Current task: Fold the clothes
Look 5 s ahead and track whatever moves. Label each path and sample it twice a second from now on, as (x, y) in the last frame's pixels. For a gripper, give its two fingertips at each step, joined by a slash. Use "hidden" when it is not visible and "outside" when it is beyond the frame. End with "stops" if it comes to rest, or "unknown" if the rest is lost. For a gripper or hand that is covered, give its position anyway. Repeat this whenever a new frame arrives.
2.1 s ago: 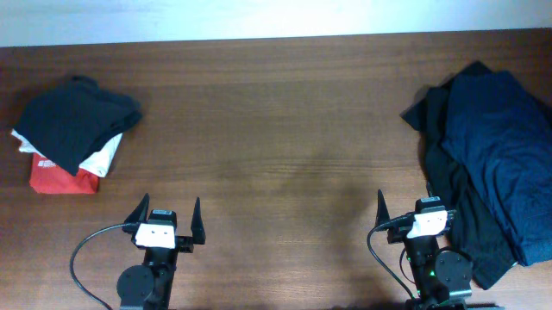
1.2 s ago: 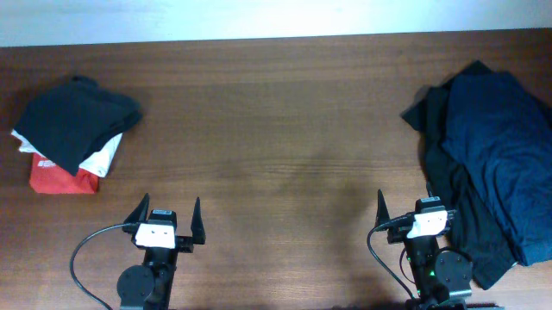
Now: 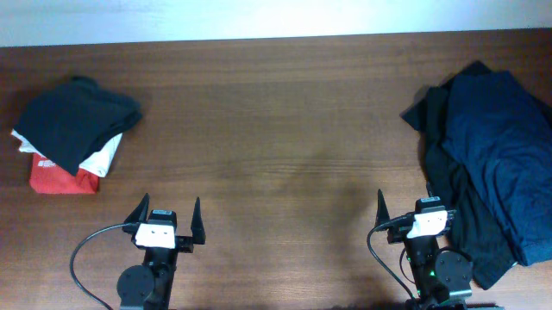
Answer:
navy blue shorts: (505, 158) (505, 158) (505, 158) (505, 158) (502, 157) (449, 139) (397, 120) (332, 134) (304, 148) stops
robot's left gripper: (150, 196)/(197, 199) (150, 194)/(198, 198) (147, 160)/(195, 163) (156, 142)/(201, 145) (156, 140)/(201, 144) (156, 140)/(201, 144) (157, 140)/(202, 144) (157, 138)/(202, 141) (175, 121)/(218, 127) (192, 135)/(232, 143) (192, 134)/(232, 142)
robot's right gripper: (381, 192)/(426, 185) (381, 192)/(426, 185) (391, 175)/(440, 171) (379, 132)/(424, 125) (434, 134)/(465, 139) (466, 123)/(466, 123) (379, 56)/(379, 56) (280, 129)/(289, 124) (376, 105)/(401, 106) (389, 137)/(404, 140) (386, 150)/(387, 150)

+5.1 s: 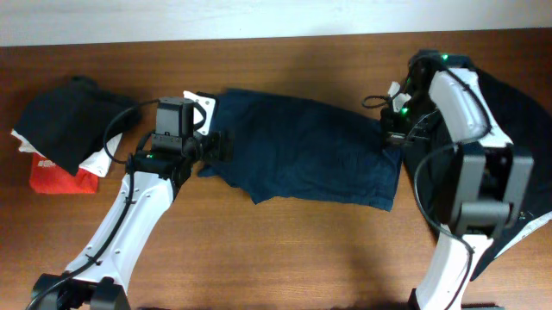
navy blue shorts: (304, 148) (301, 148) (300, 148) (300, 148) (300, 147) (299, 146) (298, 145) (284, 89) (285, 85) (301, 62) (276, 71)
robot's left gripper: (192, 130)/(232, 138) (201, 107)/(238, 113) (208, 100)/(240, 103) (227, 104)/(230, 104) (222, 101)/(237, 102) (226, 97)/(233, 98) (221, 84)/(221, 84) (130, 19)/(130, 19) (132, 21)/(132, 21) outside (165, 29)/(165, 29)
robot's right gripper: (382, 148)/(383, 148) (341, 170)/(341, 170) (353, 166)/(354, 166) (353, 165)/(353, 165) (355, 163)/(355, 163) (355, 163)/(355, 163) (377, 146)/(377, 146) (430, 69)/(430, 69) (430, 40)/(431, 40) outside (417, 57)/(417, 57)

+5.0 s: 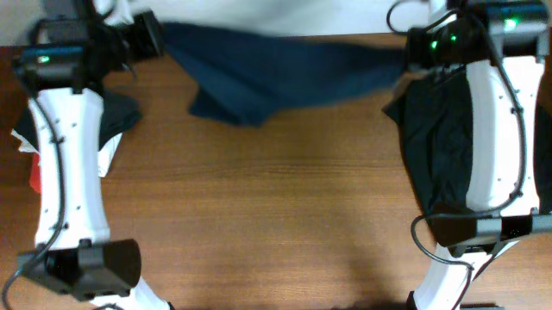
navy blue shorts: (276, 71) (299, 114) (300, 129) (296, 132) (294, 132) (297, 129) (300, 126) (300, 126) (300, 124) (298, 115) (301, 116)
robot's left gripper: (165, 29)/(165, 29) (211, 136)/(211, 136) (190, 167)/(190, 167) (190, 119)/(190, 119) (213, 76)/(214, 75) (205, 96)/(240, 95) (202, 126)/(236, 124) (205, 91)/(237, 91) (226, 91)/(226, 91) (224, 44)/(224, 44) (203, 102)/(235, 98)
robot's right gripper: (417, 57)/(417, 57) (404, 154)/(404, 154) (419, 190)/(419, 190) (412, 149)/(412, 149) (402, 102)/(403, 102) (398, 105)/(415, 108) (385, 137)/(397, 139) (386, 140)/(397, 142) (387, 142)/(395, 144) (387, 142)/(395, 144) (387, 153)/(395, 154)

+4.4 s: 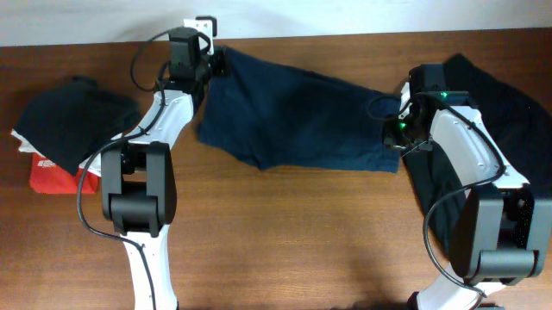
navy blue shorts: (298, 115) (300, 116) (303, 117) (306, 117) (305, 118) (303, 120) (304, 124) (311, 133) (317, 129) (318, 125) (313, 120)
robot's left gripper: (225, 48)/(225, 48) (204, 88)/(236, 85) (244, 87)/(278, 94) (259, 96)/(294, 107) (258, 98)/(293, 109) (258, 99)/(293, 110) (260, 100)/(295, 111) (279, 111)/(310, 114) (301, 150)/(317, 148) (327, 159)/(342, 156) (285, 133)/(309, 122)
robot's right gripper: (387, 142)/(395, 144) (388, 148)/(396, 149) (393, 150)/(411, 157) (381, 133)/(396, 139) (379, 135)/(396, 139) (380, 137)/(393, 143) (379, 161)/(379, 161) (389, 148)/(389, 148) (398, 125)/(398, 125) (360, 115)/(360, 115) (367, 101)/(368, 101)

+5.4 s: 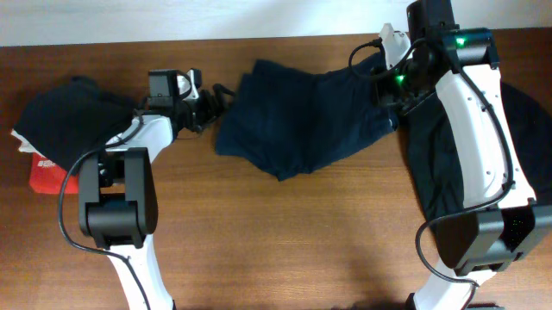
navy blue shorts: (304, 116) (312, 103) (282, 101) (270, 92) (270, 91) (274, 91) (273, 101) (236, 127) (215, 136) (220, 139) (232, 150)
robot's left gripper: (220, 114)/(242, 98) (229, 123)/(252, 107) (237, 131)/(262, 118) (234, 137)/(259, 124) (190, 128)/(217, 112) (248, 113)/(273, 103) (248, 145)/(248, 145) (197, 142)/(197, 142) (155, 147)/(181, 134) (193, 158)/(217, 146) (196, 139)/(220, 130)
robot's right gripper: (373, 96)/(373, 96) (366, 70)/(366, 70) (270, 69)/(270, 69) (233, 78)/(254, 68) (293, 95)/(311, 92) (343, 112)/(365, 111) (348, 117)/(366, 116) (296, 122)/(305, 118) (249, 87)/(256, 81) (253, 106)/(259, 102) (285, 161)/(288, 160)

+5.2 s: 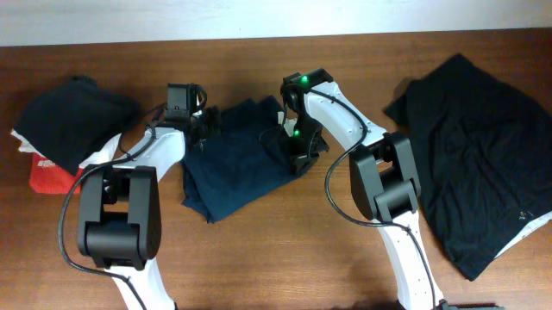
navy blue shorts: (239, 158) (239, 158) (242, 157) (234, 139) (147, 103) (84, 97) (70, 111) (55, 126) stops
robot's left gripper: (198, 129)/(221, 120) (155, 134)/(194, 120) (182, 165)/(213, 153) (222, 147)/(222, 147) (121, 55)/(122, 55) (2, 90)/(3, 90) outside/(20, 93) (156, 64)/(197, 63) (181, 142)/(223, 143) (154, 126)/(206, 131) (133, 204)/(188, 208)
robot's right gripper: (294, 174)/(296, 173) (304, 127)/(318, 123) (309, 124)/(323, 121) (311, 124)/(323, 121) (327, 120)/(339, 119) (327, 120)/(339, 118) (327, 120)/(339, 118) (362, 99)/(389, 103) (385, 137)/(414, 145) (403, 148)/(450, 146) (404, 201)/(453, 196)

